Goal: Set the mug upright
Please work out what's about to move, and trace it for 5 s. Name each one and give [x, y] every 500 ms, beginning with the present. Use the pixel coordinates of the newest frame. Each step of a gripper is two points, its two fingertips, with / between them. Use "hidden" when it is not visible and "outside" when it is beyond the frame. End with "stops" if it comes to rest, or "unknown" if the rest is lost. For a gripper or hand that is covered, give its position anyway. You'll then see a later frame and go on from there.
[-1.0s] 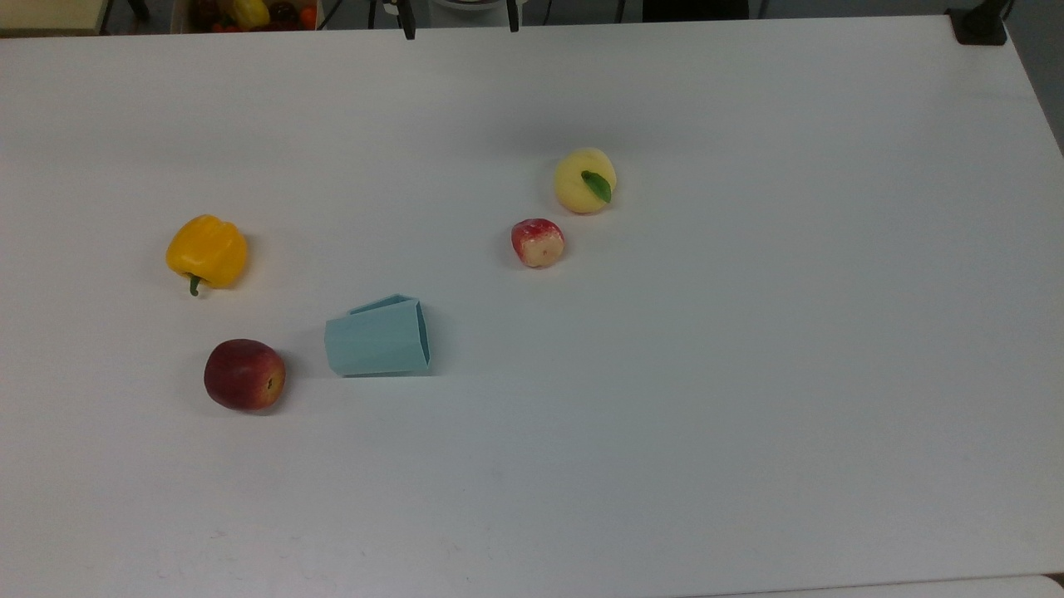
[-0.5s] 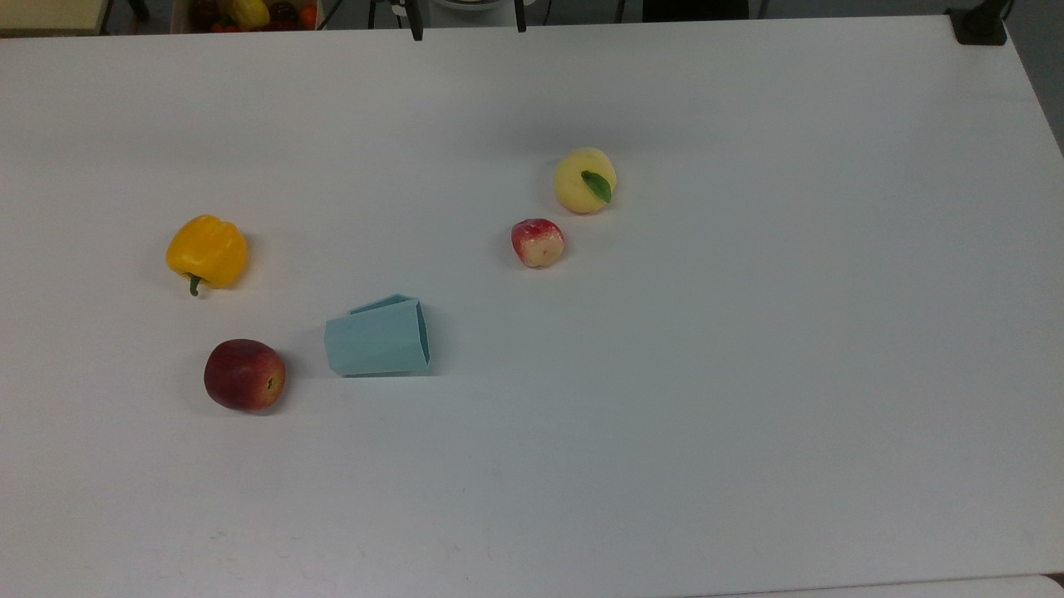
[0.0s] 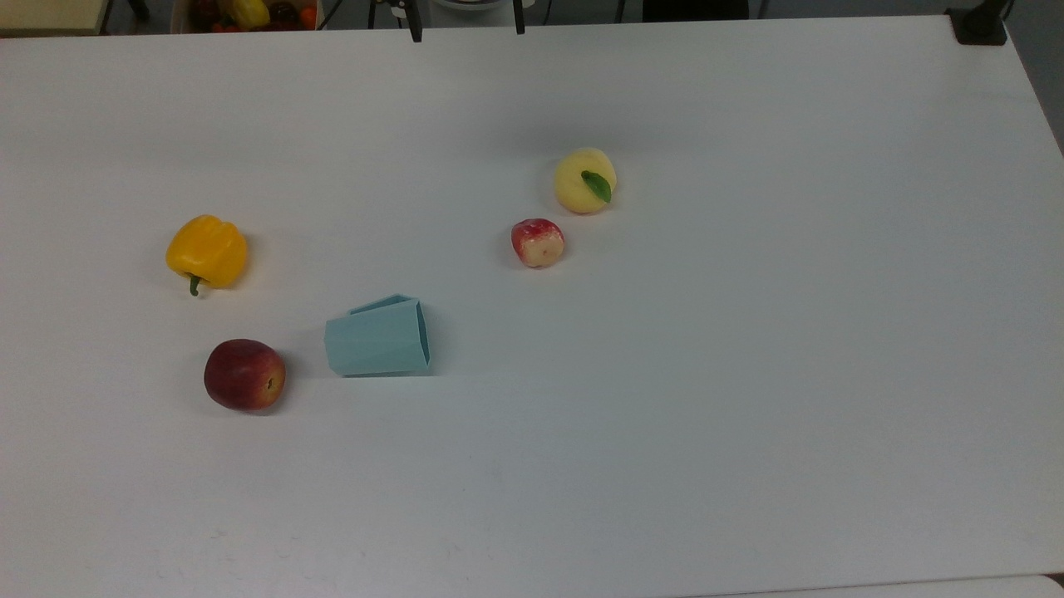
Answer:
light blue hexagonal mug: [379, 337] [379, 337] [379, 337] [379, 337] [379, 337] [379, 337] [375, 337] [360, 345] [370, 342] [416, 315] [449, 262]
black two-finger gripper: [417, 42]/[520, 33] [396, 73]/[500, 74] [407, 148]/[502, 164] [417, 217]/[499, 245] [411, 262]/[478, 297] [380, 286]/[441, 325] [341, 294]/[406, 335] [341, 315]/[374, 335] [354, 318]/[377, 329] [387, 294]/[410, 305] [407, 246]/[431, 251]

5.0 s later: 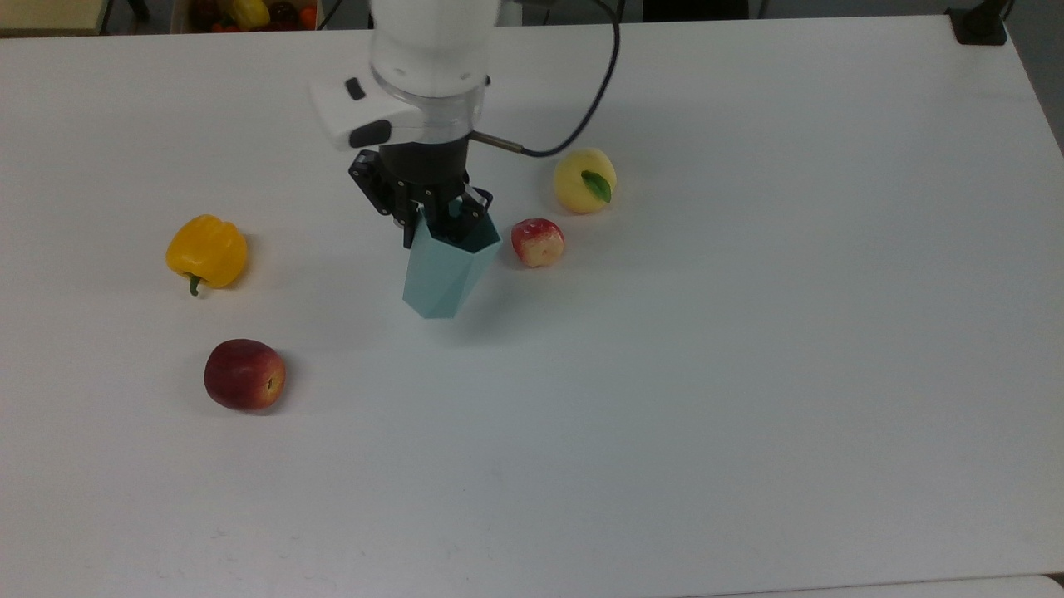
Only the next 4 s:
light blue hexagonal mug: [449, 262] [430, 205] [424, 187] [416, 179] [404, 175] stops
black two-finger gripper: [407, 246]/[431, 251] [389, 207]/[412, 203] [388, 197]/[411, 188] [382, 191]/[405, 181] [372, 187]/[395, 178] [340, 194]/[414, 178] [335, 164]/[421, 153] [393, 72]/[489, 76] outside

